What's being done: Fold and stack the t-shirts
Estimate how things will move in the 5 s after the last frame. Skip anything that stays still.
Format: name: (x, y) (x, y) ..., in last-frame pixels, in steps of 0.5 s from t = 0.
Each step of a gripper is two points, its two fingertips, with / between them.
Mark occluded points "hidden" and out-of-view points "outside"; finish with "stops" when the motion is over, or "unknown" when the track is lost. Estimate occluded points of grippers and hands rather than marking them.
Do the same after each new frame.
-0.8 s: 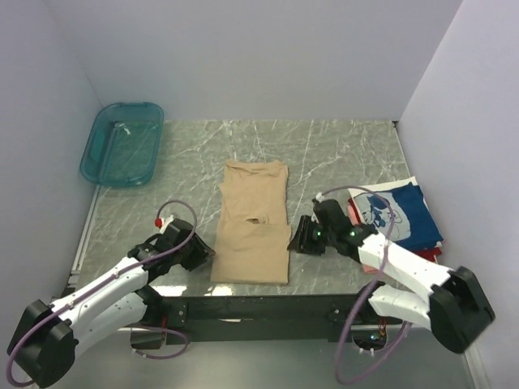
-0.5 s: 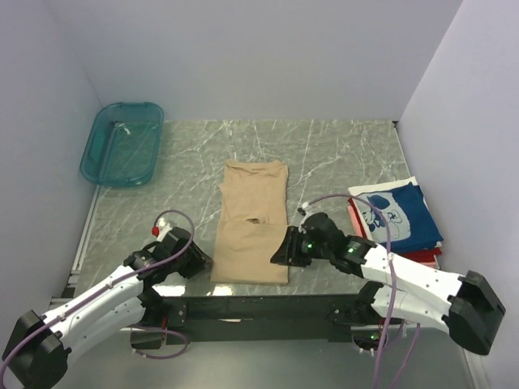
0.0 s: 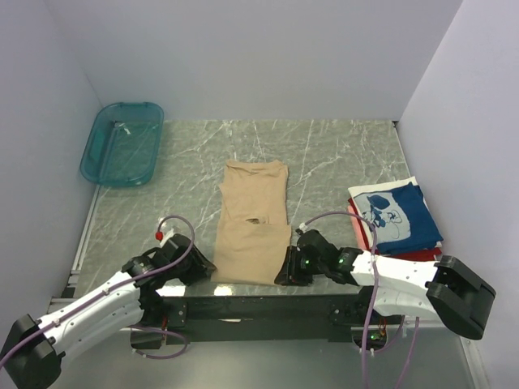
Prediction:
tan t-shirt: (253, 224) (254, 224) (255, 224) (255, 224) (255, 224) (255, 210) (255, 199) (255, 190) (250, 186) stops
robot's left gripper: (206, 274)/(214, 266) (209, 279)/(217, 272) (218, 282)/(224, 277) (223, 282)/(225, 280) (222, 280)/(222, 280) (223, 263)/(223, 263) (222, 218)/(222, 218) (221, 171)/(221, 171) (207, 165)/(220, 155) (237, 162)/(238, 162) (262, 203)/(262, 203)
robot's right gripper: (275, 282)/(282, 283) (281, 278)/(288, 279) (286, 276)/(295, 278) (288, 280)/(297, 283) (291, 280)/(292, 281) (294, 257)/(294, 257) (295, 212)/(295, 212) (282, 158)/(283, 159) (281, 154)/(290, 158) (272, 171)/(281, 173) (274, 208)/(281, 210)

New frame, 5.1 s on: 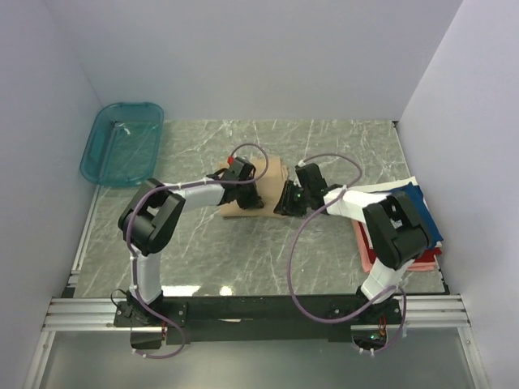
tan t-shirt: (252, 187) (254, 203) (255, 206) (258, 205) (289, 186) (338, 170) (376, 169) (385, 177) (387, 193) (390, 208) (397, 209)
robot's left gripper: (264, 205)/(264, 205) (255, 224)/(255, 224) (254, 225)/(254, 225) (250, 223)/(252, 223) (247, 208)/(249, 207) (248, 212)/(250, 212) (249, 214)/(251, 213) (250, 214)/(252, 214) (253, 216)/(255, 215) (257, 218)/(260, 218) (240, 206)/(245, 205)
robot's right gripper: (275, 211)/(282, 213) (279, 205)/(293, 208) (278, 209)/(292, 214) (283, 208)/(283, 208) (314, 185)/(314, 185) (361, 159)/(361, 159) (387, 151)/(387, 152) (406, 152)/(406, 152) (412, 188)/(413, 190) (395, 195)/(413, 219) (322, 195)/(345, 208)

